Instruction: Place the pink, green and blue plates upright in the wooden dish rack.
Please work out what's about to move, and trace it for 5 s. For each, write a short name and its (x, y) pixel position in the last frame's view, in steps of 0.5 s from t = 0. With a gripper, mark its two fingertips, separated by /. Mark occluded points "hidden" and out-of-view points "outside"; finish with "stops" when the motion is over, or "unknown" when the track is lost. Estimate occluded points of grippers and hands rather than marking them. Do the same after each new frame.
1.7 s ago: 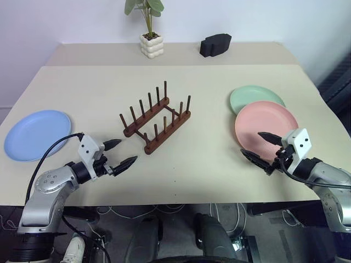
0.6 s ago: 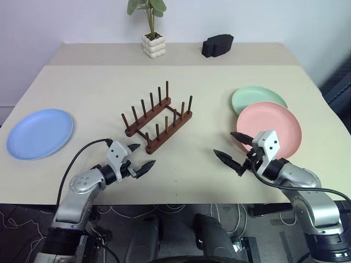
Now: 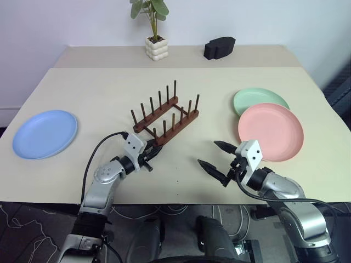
wooden dish rack: (166, 118) (179, 122) (193, 126) (201, 129) (201, 129) (201, 126) (200, 122) (200, 117) stops
pink plate: (271, 131) (270, 131) (269, 131) (268, 130) (269, 130) (270, 131) (270, 131) (271, 130) (272, 131) (271, 130) (285, 123)
left gripper: (157, 140)/(163, 145) (162, 140)/(168, 149) (167, 140)/(172, 152) (166, 144)/(169, 154) (156, 152)/(156, 154) (167, 151)/(167, 153) (175, 143)/(176, 145) (175, 136)/(176, 138) (178, 147)/(179, 148) (194, 160)/(194, 162) (197, 161)/(197, 162)
right gripper: (214, 141)/(197, 159) (217, 144)/(200, 161) (220, 146)/(202, 163) (223, 150)/(209, 163) (225, 157)/(224, 159) (227, 150)/(225, 152) (226, 140)/(224, 142) (223, 135)/(222, 137) (244, 131)/(231, 143) (255, 144)/(237, 154) (265, 139)/(255, 145)

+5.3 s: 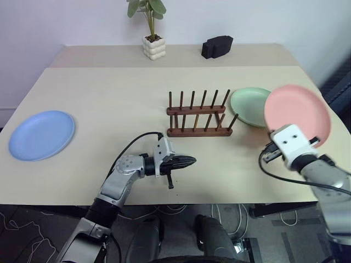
pink plate: (297, 117) (280, 64) (237, 72) (233, 70) (234, 80) (232, 97) (229, 96) (228, 96) (230, 96) (227, 96) (230, 96)
green plate: (257, 107) (257, 107) (257, 107) (257, 107) (257, 107) (259, 107) (257, 105) (255, 105) (277, 99) (332, 38) (212, 22)
blue plate: (42, 135) (41, 136) (40, 136) (40, 136) (40, 136) (40, 136) (38, 138) (36, 139) (38, 138) (35, 140) (38, 138)
left gripper: (196, 159)/(196, 161) (194, 152)/(194, 154) (184, 144)/(184, 146) (183, 144)/(183, 145) (184, 143)/(184, 145) (184, 144)/(184, 145) (186, 144)/(186, 146) (187, 144)/(187, 146) (187, 144)/(187, 145) (188, 144)/(188, 146) (189, 145)/(190, 147)
right gripper: (273, 131)/(270, 135) (264, 82)/(261, 84) (237, 75)/(240, 75) (238, 71)/(242, 71) (239, 75)/(243, 75) (251, 68)/(254, 70) (290, 95)/(265, 106) (263, 109)/(244, 126) (261, 117)/(258, 121) (306, 66)/(302, 71) (209, 55)/(199, 60)

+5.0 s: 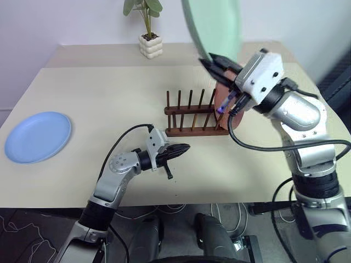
green plate: (212, 19) (205, 57) (202, 83) (203, 91) (202, 96) (201, 96) (203, 96) stops
blue plate: (38, 138) (37, 138) (37, 138) (37, 138) (37, 138) (34, 139) (35, 138) (33, 136) (41, 128) (87, 73) (151, 40)
left gripper: (190, 145)/(190, 147) (185, 143)/(185, 145) (182, 142)/(182, 144) (182, 142)/(182, 144) (179, 139)/(180, 142) (139, 124)/(146, 133) (14, 122)/(25, 134) (10, 143)/(14, 153) (18, 145)/(19, 148) (53, 78)/(54, 82) (109, 29)/(108, 32)
right gripper: (209, 53)/(199, 59) (203, 75)/(198, 78) (203, 90)/(198, 91) (211, 88)/(197, 92) (212, 81)/(195, 92) (200, 73)/(184, 101) (171, 86)/(161, 117) (172, 93)/(163, 122) (174, 95)/(165, 124) (175, 92)/(167, 121) (178, 77)/(171, 105)

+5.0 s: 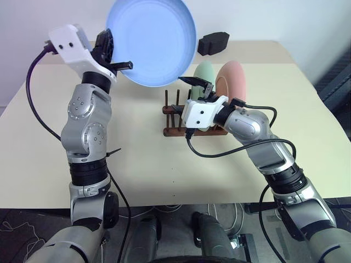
green plate: (204, 96) (206, 96) (211, 97) (214, 97) (214, 97) (213, 97) (213, 97) (213, 97) (214, 97) (214, 97) (210, 97)
blue plate: (151, 40) (169, 45) (169, 45) (161, 28) (158, 39) (168, 72) (175, 85) (173, 96) stops
left gripper: (109, 29)/(108, 32) (126, 32)/(124, 35) (125, 31)/(110, 38) (84, 35)/(58, 50) (125, 108)/(102, 100) (155, 147)/(139, 131) (158, 148)/(142, 132) (161, 149)/(146, 133) (170, 154)/(156, 135) (179, 158)/(166, 138) (181, 160)/(169, 140)
right gripper: (178, 77)/(171, 105) (175, 77)/(172, 94) (168, 87)/(169, 93) (159, 69)/(158, 76) (165, 62)/(155, 65) (169, 76)/(165, 78) (178, 79)/(170, 79) (187, 84)/(171, 82) (204, 101)/(194, 101) (220, 118)/(217, 120) (221, 122)/(220, 125)

